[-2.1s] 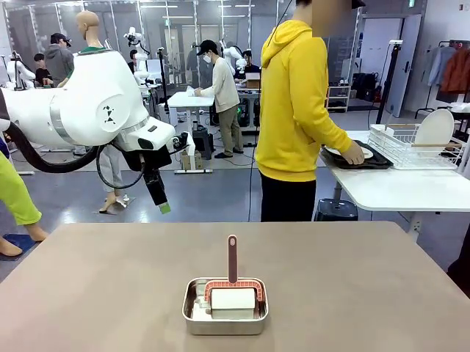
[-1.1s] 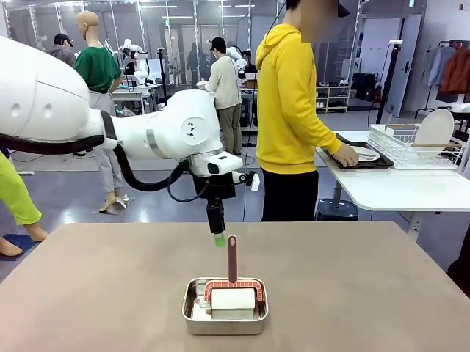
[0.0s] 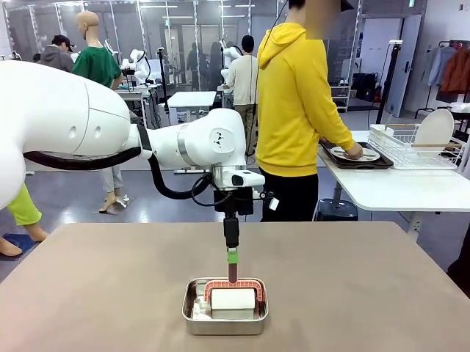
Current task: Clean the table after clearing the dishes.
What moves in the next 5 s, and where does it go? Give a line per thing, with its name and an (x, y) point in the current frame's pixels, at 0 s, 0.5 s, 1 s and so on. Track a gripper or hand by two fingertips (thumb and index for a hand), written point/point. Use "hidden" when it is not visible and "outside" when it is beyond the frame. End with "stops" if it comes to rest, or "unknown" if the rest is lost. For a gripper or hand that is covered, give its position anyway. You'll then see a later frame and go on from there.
pink lint roller: (233, 285) (233, 285) (233, 276) (233, 267) (203, 260) (174, 253) (144, 246) (152, 249) (162, 260) (149, 265) (130, 268)
pale fork: (352, 151) (347, 148) (350, 130) (352, 112) hidden hidden hidden (379, 103) (379, 126) (379, 129) (380, 132)
dark dishcloth: (335, 138) hidden hidden (352, 117) (350, 115) (348, 113) (345, 111) hidden hidden hidden hidden
hand on the left: (361, 152)/(358, 158) (360, 145)/(356, 150) (356, 129)/(354, 135) (352, 114)/(351, 120) outside outside outside (380, 101)/(382, 106) (380, 118)/(378, 125) (367, 136)/(363, 142) (357, 150)/(353, 156)
hand on the right: (324, 139)/(330, 141) outside outside (350, 111)/(356, 114) outside outside outside outside outside outside outside
robot's left gripper: (234, 262)/(234, 252) (233, 265)/(233, 263) (233, 266)/(234, 263) (232, 240)/(230, 237) (168, 202)/(162, 202) (138, 234)/(131, 237) (138, 231)/(132, 234) (144, 233)/(138, 236) (150, 244)/(145, 248) (141, 255)/(137, 259) (121, 254)/(116, 258)

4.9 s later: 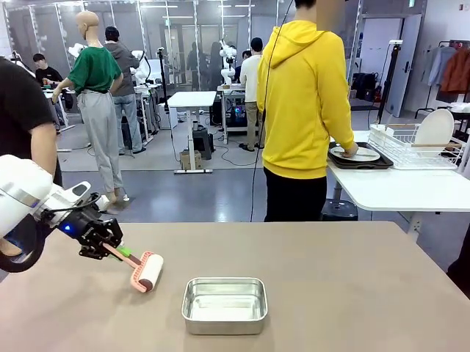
pink lint roller: (140, 268) (92, 268) (59, 268) (54, 257) (56, 254) (66, 246) (91, 224) (123, 206) (193, 230) (225, 273) (224, 280)
pale table knife: (355, 154) (359, 155) (362, 135) (360, 112) (354, 112) (350, 106) (357, 108) (368, 106) (383, 110) (382, 126) (383, 130)
dark dishcloth: hidden hidden hidden (355, 109) (353, 112) (347, 106) hidden hidden (334, 128) hidden hidden
hand on the left: (355, 150)/(351, 155) (362, 151)/(358, 156) (365, 133)/(363, 139) (360, 113)/(360, 119) (352, 115)/(352, 120) outside outside (366, 106)/(367, 111) (385, 109)/(384, 116) (381, 119)/(380, 126) (368, 147)/(367, 155)
robot's left gripper: (127, 255)/(123, 259) (80, 254)/(74, 258) (46, 256)/(39, 258) (45, 232)/(38, 234) (47, 239)/(39, 241) (47, 238)/(39, 240) (50, 236)/(43, 238) (117, 188)/(113, 185) (194, 211)/(193, 205) (232, 262)/(232, 256) (224, 262)/(224, 256)

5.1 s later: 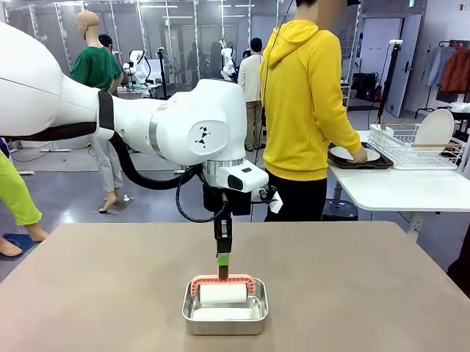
white plate: (355, 153) (355, 152) (351, 145) (358, 137) (362, 135) (356, 132) (359, 133) (364, 134) (395, 122) (425, 120) (424, 131)
dark dishcloth: hidden hidden hidden (339, 139) (358, 125) (364, 125) (360, 124) (353, 121) (346, 125) (341, 127) hidden
hand on the left: (366, 153)/(363, 161) (365, 153)/(363, 161) (363, 147)/(361, 155) (361, 133)/(361, 140) (361, 133)/(361, 139) (355, 129)/(355, 137) (357, 130)/(357, 137) (361, 132)/(361, 139) (393, 121)/(393, 128) (430, 108)/(429, 116) (440, 112)/(440, 122)
robot's left gripper: (225, 263)/(225, 257) (226, 271)/(226, 267) (225, 270)/(223, 254) (228, 265)/(226, 248) (228, 265)/(225, 246) (228, 265)/(225, 246) (229, 244)/(223, 228) (190, 186)/(176, 192) (74, 185)/(64, 210) (10, 197)/(3, 229) (2, 202)/outside

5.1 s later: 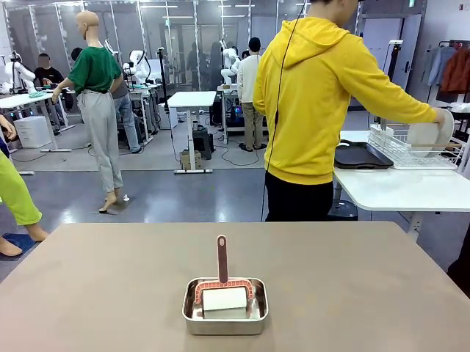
hand on the left: (442, 114)/(442, 124) (408, 142)/(404, 151) (329, 170)/(322, 178) (315, 182)/(309, 190) (325, 173)/(319, 181) (317, 174)/(312, 181) (289, 181)/(284, 188) (238, 192)/(233, 198) (198, 196)/(194, 203) (189, 208)/(187, 216) (197, 216)/(192, 224)
hand on the right: outside outside (328, 127)/(334, 125) (322, 134)/(327, 135) outside outside outside (283, 182)/(284, 189) (266, 198)/(269, 205) (268, 216)/(272, 223) (281, 221)/(286, 230)

